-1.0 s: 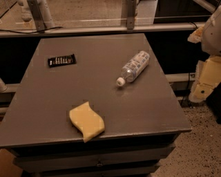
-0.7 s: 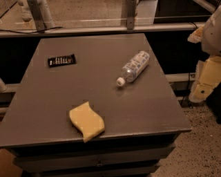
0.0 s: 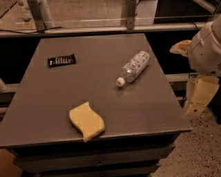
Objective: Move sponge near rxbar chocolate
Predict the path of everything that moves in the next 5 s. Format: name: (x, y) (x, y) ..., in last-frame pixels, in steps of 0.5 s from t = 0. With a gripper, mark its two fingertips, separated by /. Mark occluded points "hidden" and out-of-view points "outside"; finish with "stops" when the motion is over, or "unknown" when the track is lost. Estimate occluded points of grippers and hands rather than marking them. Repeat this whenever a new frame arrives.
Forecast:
yellow sponge: (87, 121) (87, 121) (87, 121) (87, 121) (87, 121) (87, 121) (87, 121) (86, 119) (87, 115) (89, 105) (91, 95)
robot gripper: (170, 51)/(184, 117) (146, 71)/(163, 144) (136, 79)/(153, 153) (135, 79)/(151, 154) (124, 81)/(134, 154) (108, 85)/(111, 154) (94, 90)/(93, 155) (88, 101)/(86, 143) (85, 104)/(83, 135) (84, 101)/(82, 122) (83, 98)/(81, 109)

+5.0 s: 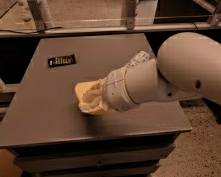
yellow sponge: (91, 95) (86, 83) (85, 74) (86, 66) (86, 61) (86, 58) (84, 58) (82, 58) (80, 58) (80, 60) (80, 60)
robot gripper: (83, 98)/(81, 109) (78, 86)/(76, 96) (77, 76)/(76, 85) (79, 67)/(77, 74) (79, 61)/(78, 67) (78, 58)/(77, 64) (77, 58)/(75, 63) (75, 57)/(73, 63) (72, 57)/(71, 63) (74, 48)/(71, 72) (80, 39)/(75, 76)

